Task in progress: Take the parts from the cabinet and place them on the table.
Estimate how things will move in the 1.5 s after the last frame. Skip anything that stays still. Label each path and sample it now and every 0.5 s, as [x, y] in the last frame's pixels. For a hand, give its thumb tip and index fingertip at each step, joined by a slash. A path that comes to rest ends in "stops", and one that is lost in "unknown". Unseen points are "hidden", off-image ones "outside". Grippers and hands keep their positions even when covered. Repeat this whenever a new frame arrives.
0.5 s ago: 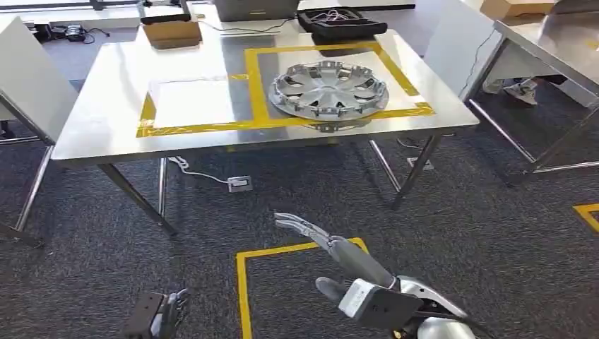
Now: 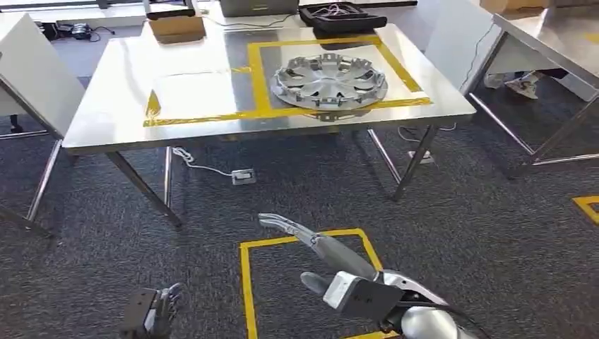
left robot hand: [165, 291]/[179, 285] [167, 290]/[174, 289] [175, 294]/[173, 302] [177, 299]/[174, 308]
right robot hand: [302, 276]/[260, 221] [317, 271]/[292, 229] [351, 275]/[351, 257] [367, 290]/[370, 277]

